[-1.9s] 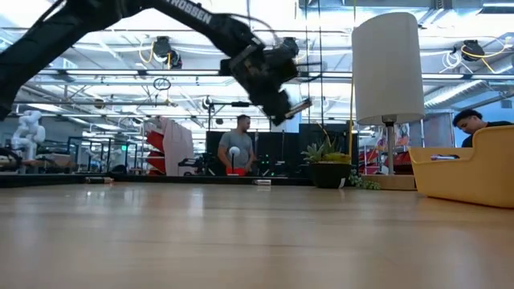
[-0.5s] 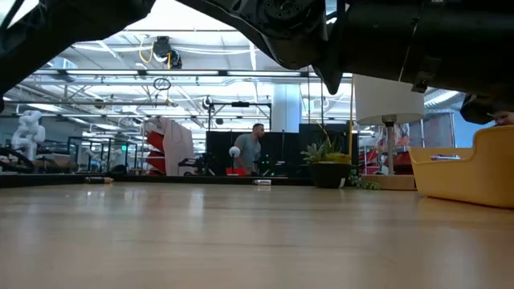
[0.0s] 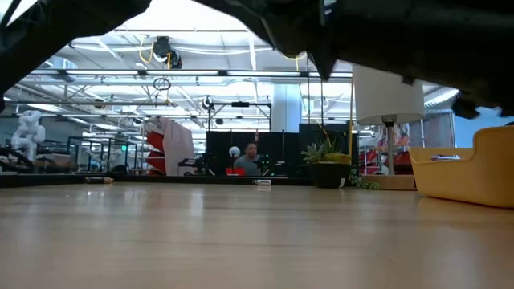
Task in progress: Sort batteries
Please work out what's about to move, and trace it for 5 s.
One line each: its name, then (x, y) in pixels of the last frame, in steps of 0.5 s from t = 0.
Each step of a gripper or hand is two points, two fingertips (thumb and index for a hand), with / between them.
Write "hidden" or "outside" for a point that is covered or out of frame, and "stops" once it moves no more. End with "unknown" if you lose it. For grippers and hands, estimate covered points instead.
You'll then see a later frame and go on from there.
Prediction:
robot's left gripper: outside outside (478, 97)/(486, 88) (306, 87)/(301, 88) (178, 100)/(173, 102) (104, 154)/(102, 161) (98, 161)/(102, 166) (105, 167)/(111, 171) (99, 161)/(105, 166) (96, 173)/(101, 179) (99, 166)/(106, 170)
robot's right gripper: outside outside outside outside outside outside outside/(387, 10) (379, 12)/(381, 21) (374, 14)/(377, 23) (360, 11)/(362, 20) (355, 22)/(356, 29)

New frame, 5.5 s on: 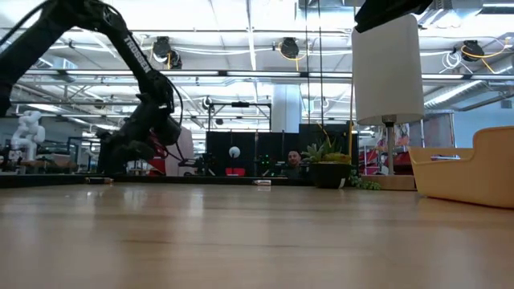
black and copper battery: (100, 181) (100, 181) (100, 181) (106, 179) (162, 140) (230, 92) (307, 99) (386, 120) (465, 141) hidden hidden
robot's left gripper: (96, 170)/(102, 174) (98, 173)/(105, 175) (97, 181)/(101, 183) (103, 181)/(104, 181) (147, 146)/(148, 144) (225, 89)/(223, 86) (374, 52)/(372, 48) (449, 96)/(453, 94) (470, 136)/(475, 135) (457, 136)/(475, 134) (347, 137)/(349, 138)
robot's right gripper: (356, 22)/(357, 30) (357, 22)/(357, 30) (357, 23)/(357, 29) (351, 25)/(352, 31) (351, 25)/(352, 31) (354, 26)/(354, 32) (369, 17)/(368, 26) (369, 15)/(369, 25) (372, 3)/(372, 15) (371, 3)/(372, 15) outside

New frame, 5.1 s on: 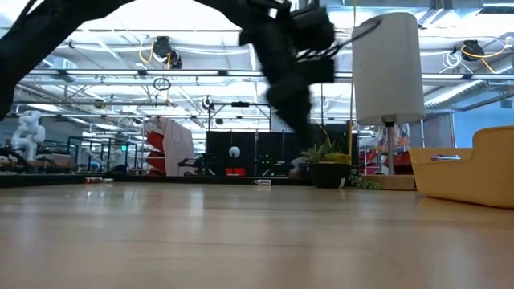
human hand: outside outside outside outside outside outside outside (434, 52)/(22, 29) (418, 70)/(30, 33) (385, 92)/(47, 52) outside
robot's left gripper: (313, 147)/(311, 148) (250, 146)/(248, 151) (249, 161)/(255, 163) (260, 159)/(270, 157) (258, 159)/(272, 155) (253, 173)/(278, 166) (248, 187)/(273, 181) (246, 186)/(270, 179) (246, 185)/(268, 180) (246, 186)/(265, 181) (244, 183)/(263, 180)
robot's right gripper: outside outside (373, 8)/(376, 15) (378, 16)/(381, 25) stops

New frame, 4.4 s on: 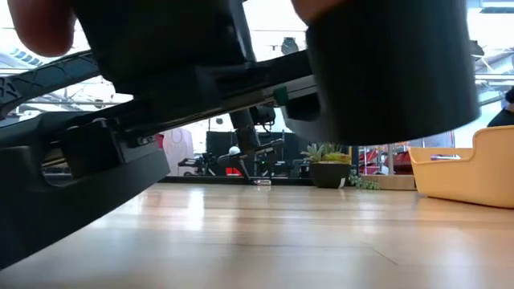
human hand: (385, 92)/(47, 52) outside outside outside (137, 92)/(217, 16) (143, 104)/(225, 28) (137, 149)/(221, 72) (140, 148)/(225, 72) (144, 147)/(229, 72) (149, 136)/(225, 72) (95, 166)/(179, 98)
robot's left gripper: (247, 186)/(265, 181) (245, 185)/(263, 181) (242, 171)/(258, 171) (269, 167)/(269, 172) (262, 169)/(263, 168) (264, 169)/(264, 167) (263, 179)/(264, 178) (261, 183)/(261, 185) (263, 182)/(263, 182) (262, 180)/(261, 182) (257, 184)/(257, 186)
robot's right gripper: (379, 17)/(381, 24) (379, 17)/(381, 24) (379, 17)/(380, 24) (378, 16)/(380, 23) (380, 16)/(382, 25) (381, 18)/(383, 27) (381, 18)/(383, 27) (382, 20)/(385, 28) (384, 29)/(387, 36) (386, 36)/(388, 42) (376, 30)/(380, 37)

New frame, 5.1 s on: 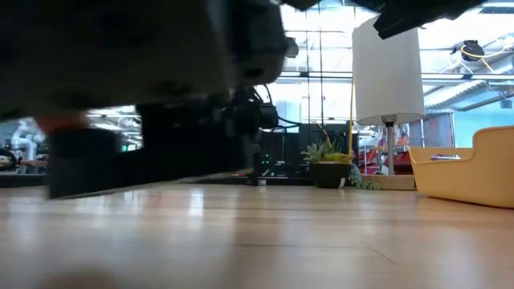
human hand: (83, 173)/(169, 104) (35, 144)/(157, 64) outside outside outside outside outside outside outside outside outside
robot's left gripper: (253, 185)/(253, 187) (254, 188)/(254, 188) (280, 160)/(280, 159) (356, 132)/(353, 128) outside outside outside outside outside outside (342, 192)/(339, 200)
robot's right gripper: (375, 29)/(380, 37) (376, 29)/(380, 37) (377, 27)/(381, 35) (396, 8)/(396, 21) outside/(401, 7) outside outside outside outside outside outside

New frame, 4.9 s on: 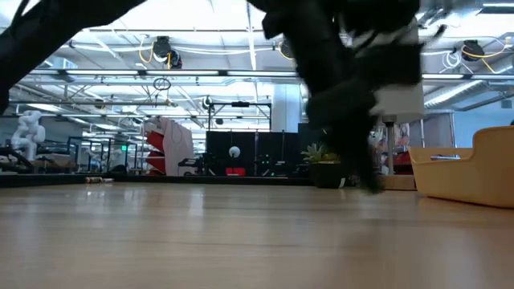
robot's left gripper: (380, 178)/(382, 186) (246, 147)/(241, 146) (129, 128)/(135, 129) (88, 157)/(89, 161) (78, 161)/(71, 166) (103, 164)/(90, 169) (95, 172)/(79, 176) (97, 174)/(81, 178) (89, 178)/(73, 181) (84, 179)/(72, 180) (98, 165)/(89, 167)
robot's right gripper: outside outside outside outside outside (335, 4)/(341, 7) (329, 19)/(335, 20) (323, 25)/(329, 27) (323, 25)/(329, 27) (322, 23)/(327, 26) (320, 16)/(325, 21)

